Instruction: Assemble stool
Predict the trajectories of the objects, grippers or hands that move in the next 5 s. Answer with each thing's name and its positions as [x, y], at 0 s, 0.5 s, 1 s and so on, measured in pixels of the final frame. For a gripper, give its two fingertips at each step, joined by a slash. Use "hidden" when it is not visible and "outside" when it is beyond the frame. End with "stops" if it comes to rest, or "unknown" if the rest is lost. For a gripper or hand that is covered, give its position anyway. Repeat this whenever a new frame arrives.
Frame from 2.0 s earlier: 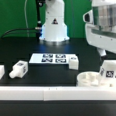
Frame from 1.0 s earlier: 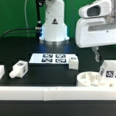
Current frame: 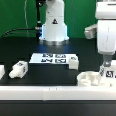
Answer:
white stool leg: [108, 73] [107, 73] [106, 74] [105, 73] [99, 74] [92, 74] [85, 73] [82, 71] stops
round white stool seat: [94, 82] [93, 81] [93, 81] [93, 80] [93, 79] [93, 80] [93, 81] stops
gripper: [107, 65]/[109, 58] [110, 73]/[103, 65] [105, 71]/[104, 67] [100, 69]/[108, 66] [94, 68]/[106, 68] [88, 68]/[100, 70] [85, 67]/[91, 71] [85, 66]/[87, 70] [86, 60]/[93, 67] [87, 54]/[96, 60] [86, 50]/[100, 55]

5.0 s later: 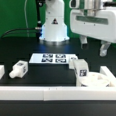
gripper: [86, 50]/[100, 55] [84, 49]/[104, 53] [74, 53]/[94, 54] [67, 55]/[86, 55] [67, 54]/[85, 54] [69, 58]/[86, 57] [66, 55]/[83, 56] [65, 56]/[82, 57] [65, 57]/[81, 58] [61, 56]/[77, 59] [61, 58]/[77, 62]

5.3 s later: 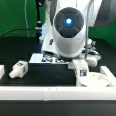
white stool leg: [73, 62] [73, 59] [76, 53] [84, 46] [96, 46] [105, 52] [107, 54] [105, 58] [107, 63] [109, 67] [108, 64]
gripper: [62, 59]/[78, 63] [65, 60]/[74, 62] [74, 46]/[83, 48] [80, 42]/[90, 43] [85, 39]/[96, 39] [99, 44]/[110, 44] [102, 45]/[112, 46] [99, 48]/[108, 49] [101, 57]/[109, 58] [105, 58]/[113, 59] [106, 53]/[113, 54]

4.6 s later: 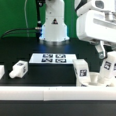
white stool leg: [82, 71] [82, 71] [82, 71] [81, 71] [80, 70] [78, 71] stops
round white stool seat: [93, 82] [93, 82] [93, 82] [92, 82] [91, 81] [90, 81] stops
white stool leg: [109, 67] [108, 63] [106, 66] [106, 68] [105, 71] [103, 71] stops
gripper: [106, 57]/[113, 59] [106, 53]/[113, 54] [103, 56]/[111, 57] [103, 58]/[111, 60] [100, 62]/[108, 63] [98, 62]/[106, 63] [94, 56]/[111, 57] [99, 56]/outside [104, 58]/[115, 55] [105, 59]/[109, 55] [113, 62]/[104, 56]

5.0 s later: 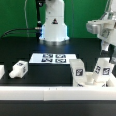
white stool leg: [78, 71] [78, 71] [78, 71] [74, 69] [74, 69] [80, 68] [81, 68] [81, 69] [81, 70] [81, 71] [80, 71]
round white stool seat: [90, 82] [90, 82] [90, 82] [87, 81] [87, 82] [93, 81] [93, 81] [93, 81] [93, 81] [93, 81] [92, 81]
white stool leg: [103, 71] [103, 71] [104, 72] [98, 73] [97, 73] [100, 72] [99, 72] [99, 73] [99, 72] stops
gripper: [113, 62]/[104, 56] [110, 67]/[100, 60] [105, 66]/[102, 62] [97, 66]/[100, 64] [93, 65]/[101, 64] [94, 63]/[107, 65] [95, 63]/[107, 66] [99, 64]/[107, 68] [103, 64]/[106, 68] [109, 64]/[108, 69] [107, 55]/[113, 61]

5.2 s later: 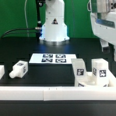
white stool leg: [79, 71] [79, 71] [79, 71] [79, 71] [79, 71] [80, 71] [80, 71] [81, 71] [81, 71] [83, 72] [83, 72]
white stool leg: [100, 72] [100, 72] [100, 72] [100, 72] [100, 72] [102, 72] [103, 72] [104, 72] [106, 73] [107, 73] [107, 73]
gripper: [107, 53]/outside [100, 54]/outside [97, 56]/outside [95, 61]/outside [94, 67]/[114, 65] [97, 66]/[110, 66] [98, 65]/[110, 67] [100, 65]/[109, 68] [104, 64]/[106, 68] [108, 65]/[106, 68] [106, 59]/[113, 66]

